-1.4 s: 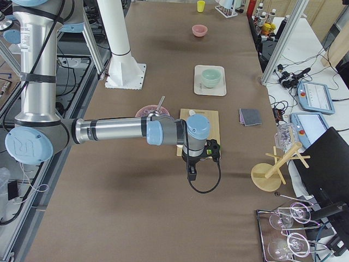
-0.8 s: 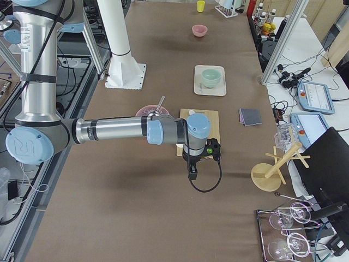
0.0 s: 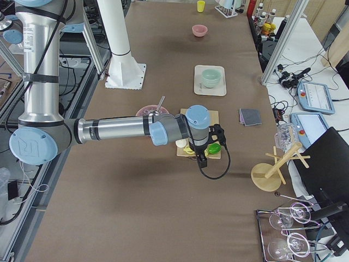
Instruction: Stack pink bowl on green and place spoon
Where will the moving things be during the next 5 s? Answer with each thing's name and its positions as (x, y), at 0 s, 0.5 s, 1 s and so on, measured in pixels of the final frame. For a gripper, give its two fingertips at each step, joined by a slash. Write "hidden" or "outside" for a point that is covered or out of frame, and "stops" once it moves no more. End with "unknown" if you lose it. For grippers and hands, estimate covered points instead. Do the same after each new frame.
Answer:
small pink bowl: (200, 31) (200, 31) (200, 31) (200, 31) (200, 30) (201, 30) (202, 33) (204, 40) (205, 47) (207, 54) (209, 61)
robot's left gripper: outside (208, 5)/(205, 8) (204, 15)/(201, 20) (203, 21)/(201, 26) (203, 25)/(202, 26) (203, 25)/(202, 26) (203, 26)/(203, 26) (208, 27)/(207, 27) (206, 37)/(207, 37) (202, 52)/(202, 53) (206, 61)/(206, 61)
robot's right gripper: (196, 148)/(201, 165) (198, 135)/(205, 150) (196, 132)/(201, 146) stops

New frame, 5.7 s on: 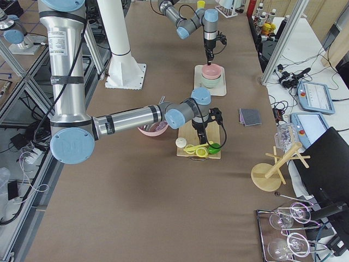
robot's left gripper: (208, 65)/(208, 65) (208, 67)/(208, 67) (207, 68)/(208, 68) (208, 69)/(208, 69) (208, 64)/(210, 69) (208, 47)/(208, 50) (210, 24)/(208, 26) (205, 9)/(202, 12) (203, 4)/(200, 7) stops
robot's right gripper: (197, 130)/(201, 143) (197, 130)/(201, 144) (197, 130)/(201, 144) (197, 130)/(201, 144) (197, 130)/(202, 143) (199, 127)/(203, 141) (200, 122)/(199, 135) (200, 116)/(195, 128) (203, 115)/(196, 125) (204, 118)/(198, 126) (202, 120)/(198, 125)

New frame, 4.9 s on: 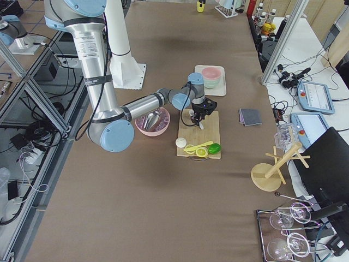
white spoon: (196, 119) (196, 118) (197, 118) (198, 117) (206, 99) (215, 80) (217, 71) (216, 73) stops
robot's left gripper: (203, 4)/(200, 7) (203, 4)/(200, 7) (203, 4)/(200, 7) (203, 4)/(200, 7) (203, 4)/(200, 7) (203, 4)/(200, 7) (203, 4)/(200, 7) (203, 4)/(200, 7) (203, 4)/(200, 7) (201, 4)/(199, 7) outside
robot's right gripper: (203, 119)/(198, 126) (202, 120)/(198, 125) (201, 120)/(198, 124) (201, 120)/(200, 120) (209, 103)/(209, 103) (218, 81)/(217, 82) (221, 72)/(220, 73) (219, 72)/(219, 73) (219, 70)/(217, 74) (224, 69)/(219, 77) (234, 82)/(230, 91)

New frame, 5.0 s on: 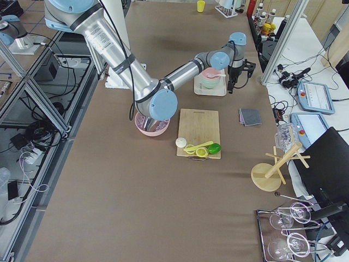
robot's right gripper: (235, 84)/(231, 94) (238, 117)/(236, 130) (217, 158)/(218, 176) (188, 171)/(188, 190) (186, 169)/(186, 188) (187, 165)/(187, 184) (187, 163)/(187, 183) stops

